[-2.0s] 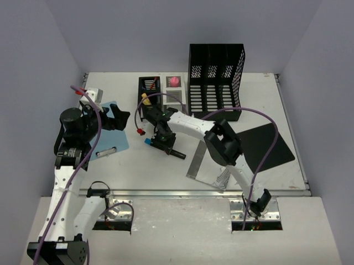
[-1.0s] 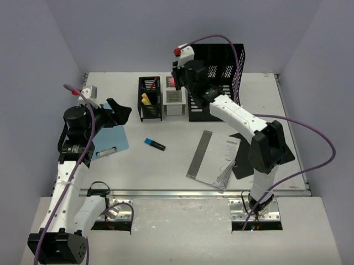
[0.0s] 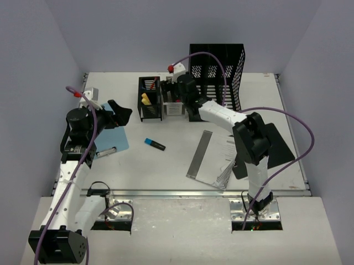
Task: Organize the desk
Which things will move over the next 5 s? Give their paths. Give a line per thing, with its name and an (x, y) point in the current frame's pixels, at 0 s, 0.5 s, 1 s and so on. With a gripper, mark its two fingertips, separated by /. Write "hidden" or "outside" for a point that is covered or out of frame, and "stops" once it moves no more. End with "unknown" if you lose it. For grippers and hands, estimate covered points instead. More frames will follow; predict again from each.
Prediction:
blue-capped black highlighter: (155, 144) (155, 144) (155, 144) (155, 144) (157, 145) (166, 125) (180, 69) (176, 83) (174, 92) hidden (176, 99)
robot's left gripper: (113, 111)/(130, 110) (112, 111)/(129, 110) (93, 108)/(112, 105) (80, 113)/(99, 104) (82, 114)/(101, 105) (88, 115)/(107, 108) (96, 114)/(114, 109) (97, 113)/(114, 107) (97, 115)/(114, 108) (98, 119)/(116, 112) (105, 113)/(122, 122)
robot's right gripper: (162, 91)/(177, 85) (142, 123)/(146, 113) (144, 143)/(147, 134) (146, 148)/(149, 139) (149, 144)/(151, 141) (155, 132)/(157, 129) (179, 59)/(183, 58) (177, 75)/(180, 75) (174, 84)/(177, 84) (165, 88)/(177, 87) (167, 91)/(182, 81)

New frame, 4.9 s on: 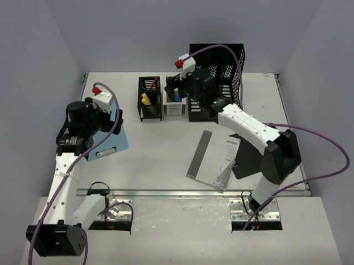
light blue clipboard: (102, 130) (102, 130) (102, 130) (101, 130) (102, 130) (106, 132) (110, 130) (121, 125) (123, 120) (133, 121) (139, 122)
robot's left gripper: (105, 113)/(122, 121) (104, 136)/(113, 147) (106, 144)/(112, 155) (104, 146)/(108, 155) (105, 151)/(106, 154) (109, 149)/(110, 153) (113, 149)/(114, 153) (122, 146)/(123, 150) (122, 143)/(123, 147) (131, 145)/(131, 150) (133, 145)/(133, 150)
robot's right gripper: (166, 88)/(181, 79) (190, 128)/(202, 113) (194, 134)/(205, 120) (194, 135)/(205, 122) (192, 132)/(203, 119) (184, 140)/(187, 119) (157, 165)/(151, 148) (142, 154)/(140, 141) (143, 157)/(140, 147) (143, 161)/(141, 155) (146, 156)/(143, 152)

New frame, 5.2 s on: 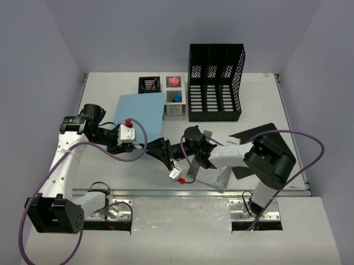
light blue clipboard: (139, 122) (139, 123) (139, 123) (141, 125) (152, 123) (186, 103) (208, 64) (207, 55) (201, 56) (199, 65) (199, 73)
robot's left gripper: (133, 145)/(133, 150) (133, 146)/(133, 150) (133, 146)/(133, 150) (126, 116)/(133, 139) (67, 78)/(98, 84) (74, 85)/(101, 85) (79, 89)/(104, 88) (80, 93)/(105, 91) (83, 94)/(107, 93) (86, 97)/(109, 95) (89, 99)/(111, 97)
robot's right gripper: (146, 154)/(144, 149) (142, 150)/(140, 147) (141, 151)/(140, 150) (141, 152)/(141, 152) (148, 150)/(148, 150) (191, 91)/(191, 90) (220, 42)/(220, 42) (217, 30)/(217, 30) (210, 33)/(210, 33) (204, 41)/(204, 41) (203, 55)/(206, 54)

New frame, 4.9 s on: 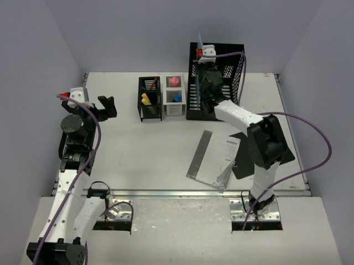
light blue clipboard: (198, 72) (199, 76) (195, 77) stops
white booklet with grey spine: (213, 160) (213, 160) (213, 160) (213, 160) (213, 160) (213, 160) (211, 160) (204, 160) (200, 160) stops
robot's left gripper: (89, 99)/(111, 97) (89, 99)/(112, 97) (102, 98)/(124, 103) (116, 102)/(134, 110) (115, 105)/(134, 114) stops
robot's right gripper: (203, 52)/(204, 52) (198, 51)/(208, 49) (237, 53)/(249, 48) (238, 138)/(239, 137) (237, 152)/(240, 151) (240, 149)/(240, 149) (237, 151)/(241, 150) (225, 151)/(241, 148) (221, 156)/(235, 150) (225, 160)/(235, 156) (227, 158)/(231, 157)

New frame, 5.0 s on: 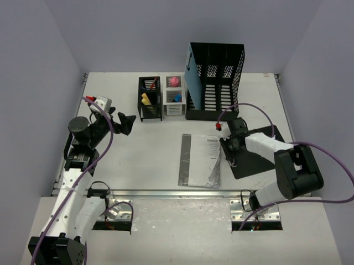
black clipboard: (256, 151) (254, 147) (244, 142) (235, 141) (227, 143) (220, 147) (215, 150) (214, 153) (218, 151) (222, 149) (223, 148)
white booklet with grey spine: (200, 160) (198, 159) (194, 160) (192, 161) stops
robot's left gripper: (117, 108)/(135, 116) (120, 109)/(137, 120) (130, 113)/(144, 131) (160, 130)/(161, 153) (196, 147)/(192, 156) (206, 145)/(203, 152) (204, 150)/(204, 150) (199, 154)/(199, 154) (202, 148)/(202, 149) (207, 145)/(206, 146) (207, 144)/(207, 144)
robot's right gripper: (227, 158)/(231, 157) (225, 153)/(228, 152) (220, 150)/(222, 148) (214, 151)/(216, 149) (210, 149)/(212, 148) (208, 150)/(210, 149) (206, 149)/(212, 144) (219, 145)/(225, 124) (224, 162)/(227, 141) (219, 152)/(221, 138) (215, 150)/(216, 143)

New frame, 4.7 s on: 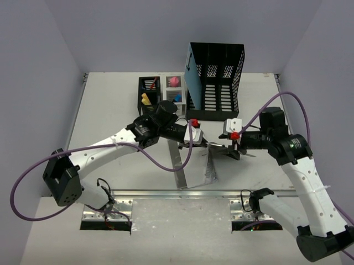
black clipboard: (222, 149) (223, 148) (222, 146) (222, 145) (223, 145) (223, 142) (223, 141) (222, 142) (217, 138) (213, 116) (221, 80)
robot's left gripper: (208, 144)/(208, 145) (207, 143)/(207, 144) (204, 127)/(201, 151) (190, 112)/(191, 137) (210, 125)/(207, 141) (211, 136)/(211, 137) (208, 135)/(208, 136) (208, 135)/(208, 137) (192, 110)/(197, 134) (127, 59)/(154, 69) (103, 82)/(130, 85)
robot's right gripper: (217, 152)/(218, 139) (216, 150)/(216, 143) (216, 145)/(217, 138) (216, 141)/(217, 134) (215, 142)/(216, 135) (215, 144)/(217, 130) (217, 143)/(219, 133) (217, 137)/(217, 136) (217, 133)/(217, 132) (219, 103)/(219, 103) (234, 69)/(235, 69)

